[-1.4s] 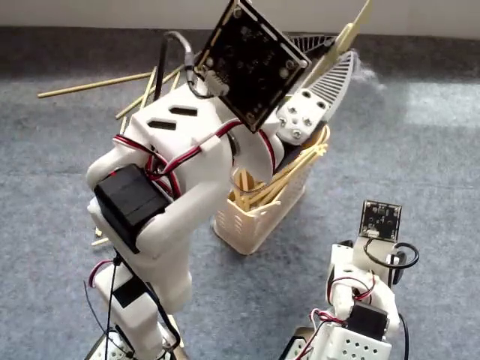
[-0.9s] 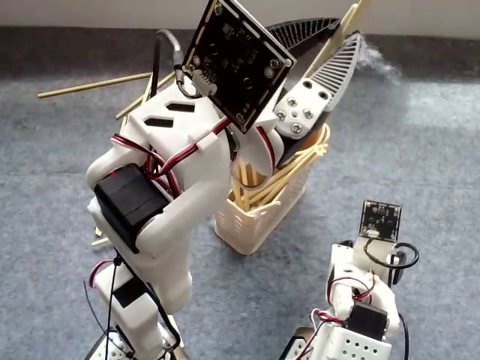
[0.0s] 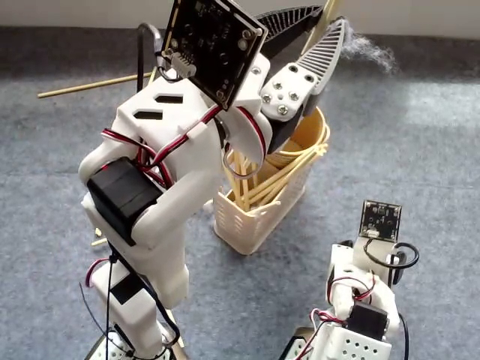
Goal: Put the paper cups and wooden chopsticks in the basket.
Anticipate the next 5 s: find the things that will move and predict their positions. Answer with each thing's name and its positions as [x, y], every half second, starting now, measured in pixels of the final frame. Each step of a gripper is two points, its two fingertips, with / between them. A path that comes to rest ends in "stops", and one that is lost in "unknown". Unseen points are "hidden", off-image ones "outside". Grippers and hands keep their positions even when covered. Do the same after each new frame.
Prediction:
wooden chopstick: [309, 47] [290, 82] [270, 116] [251, 151] stops
wooden chopstick: hidden hidden hidden [160, 121] [160, 121] hidden hidden hidden [96, 103] stops
wooden chopstick: hidden hidden hidden [179, 137] [182, 136] hidden hidden hidden [252, 58] [258, 102] [264, 147]
wooden chopstick: [125, 178] [125, 178] [125, 178] [125, 178] [125, 178] hidden hidden hidden [237, 89] [235, 119] [233, 149]
left gripper: [323, 7]/[343, 19] [229, 42]/[249, 52] [135, 77]/[154, 84] [41, 112]/[60, 117] [97, 149]/[128, 162] [135, 125]/[163, 136] [159, 60]/[176, 62] [200, 21]/[215, 21] [242, 31]/[263, 37] [184, 82]/[204, 88] [126, 134]/[146, 138]

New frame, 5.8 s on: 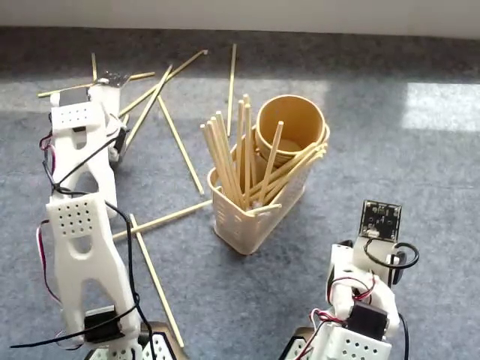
wooden chopstick: [267, 174] [267, 174] [267, 174] [267, 176] [256, 172] [248, 169] stops
wooden chopstick: [107, 169] hidden [259, 61] [245, 133] [238, 163] stops
wooden chopstick: [152, 223] [152, 223] [152, 223] [152, 223] [152, 223] [152, 219] [152, 211] [155, 188] stops
wooden chopstick: [157, 281] [157, 281] [157, 281] [157, 281] [157, 281] [158, 279] [160, 277] [161, 275] [161, 275] [173, 267] [180, 262]
left gripper: [107, 162]/[115, 164] [91, 92]/[101, 93] [268, 28]/[281, 34] [245, 27]/[264, 33] [149, 103]/[173, 114] [106, 175]/[123, 189] [129, 210]/[133, 225] [132, 184]/[135, 193] [116, 206]/[124, 238] [133, 225]/[138, 257] [141, 230]/[144, 260]

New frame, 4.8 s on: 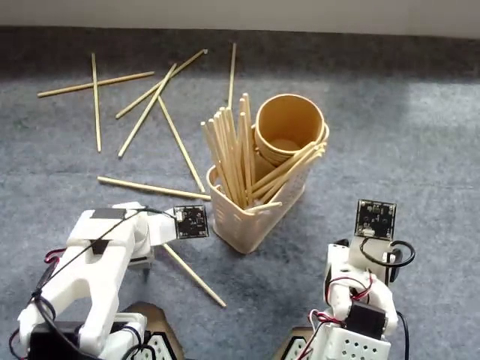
perforated plastic basket: [266, 186] [266, 185] [267, 184] [272, 187] [273, 175] [269, 146] [271, 133] stops
stack of brown paper cups: [289, 133] [288, 133] [289, 133] [301, 139] [301, 128] [296, 103] [301, 98] stops
wooden chopstick: [250, 150] [249, 149] [251, 150] [260, 156] [261, 141] [258, 107] [264, 97] stops
wooden chopstick: [247, 168] [247, 167] [248, 167] [259, 173] [257, 157] [244, 117] [244, 103] stops
wooden chopstick: [231, 165] [231, 164] [233, 164] [245, 170] [244, 153] [234, 112] [237, 97] stops
wooden chopstick: [237, 162] [237, 161] [239, 161] [250, 167] [249, 151] [239, 110] [241, 96] stops
wooden chopstick: [180, 262] [179, 262] [178, 262] [179, 263] [178, 242] [166, 198] [150, 176] [143, 166] [146, 167] [150, 173] [150, 173]
left gripper: [143, 236]/[146, 268] [138, 222]/[141, 248] [136, 213]/[140, 233] [148, 228]/[152, 244] [149, 224]/[152, 236] [135, 197]/[137, 206] [124, 181]/[127, 190] [116, 171]/[120, 180] [121, 168]/[127, 182] [129, 163]/[146, 187] [135, 165]/[154, 194]

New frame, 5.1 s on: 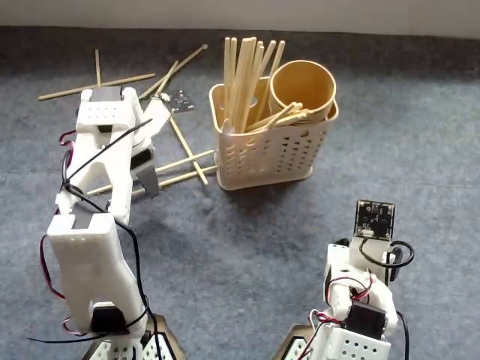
wooden chopstick: [149, 109] [149, 109] [140, 107] [131, 105] hidden [128, 104] [128, 104] [128, 104] [128, 104] [128, 104] hidden
wooden chopstick: [182, 141] [182, 141] [144, 109] [134, 112] hidden hidden hidden hidden hidden hidden [157, 146]
wooden chopstick: [159, 184] [159, 184] [136, 127] hidden [175, 169] [175, 169] [175, 169] [175, 169] [175, 169] [180, 159] hidden
wooden chopstick: [150, 173] [150, 173] [131, 124] hidden hidden [263, 41] [254, 61] [242, 86] [238, 96] stops
left gripper: [137, 166]/[155, 196] [147, 165]/[158, 193] [128, 119]/[136, 135] [127, 72]/[134, 77] [218, 12]/[228, 13] [254, 11]/[275, 11] [223, 64]/[248, 70] [179, 126]/[205, 140] [164, 162]/[189, 180] [169, 167]/[183, 177] [174, 89]/[184, 92]

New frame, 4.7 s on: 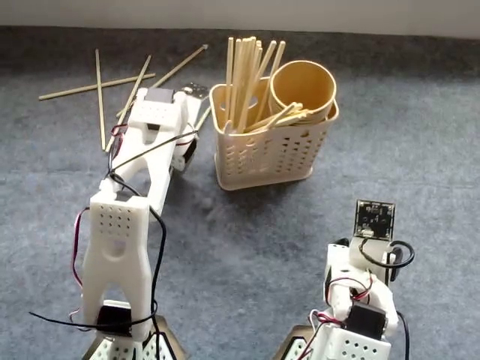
wooden chopstick: hidden [157, 146] hidden hidden [157, 146] [157, 146] [156, 146] [152, 146] [151, 146] hidden [275, 47]
wooden chopstick: [182, 151] hidden [264, 49] [240, 86] [227, 96] [227, 96] [227, 96] [227, 96] [227, 96] [227, 96] hidden
left gripper: [172, 165]/[179, 169] [176, 39]/[187, 40] [281, 3]/[291, 7] [261, 0]/[283, 2] [139, 31]/[163, 31] [147, 114]/[173, 119] [147, 142]/[171, 148] [146, 143]/[168, 148] [145, 139]/[159, 142] [140, 104]/[149, 107] [261, 19]/[271, 20]

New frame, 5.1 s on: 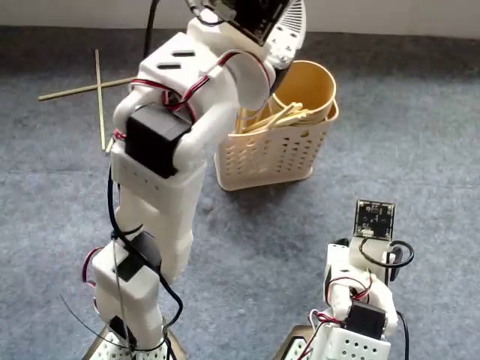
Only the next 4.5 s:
wooden chopstick: [128, 104] [128, 104] [128, 104] [128, 104] [127, 105] [126, 105] hidden [269, 68] [259, 96] [259, 96]
wooden chopstick: [275, 47] [243, 88] [233, 96] [233, 96] [233, 96] [233, 96] [233, 96] hidden [233, 96] [233, 96]
left gripper: [291, 0]/[301, 0] [215, 0]/[239, 1] [127, 58]/[150, 60] [96, 122]/[119, 124] [115, 130]/[134, 131] [146, 83]/[157, 85] [223, 12]/[234, 13] [273, 0]/[288, 0] [215, 27]/[238, 27] [138, 94]/[162, 96]

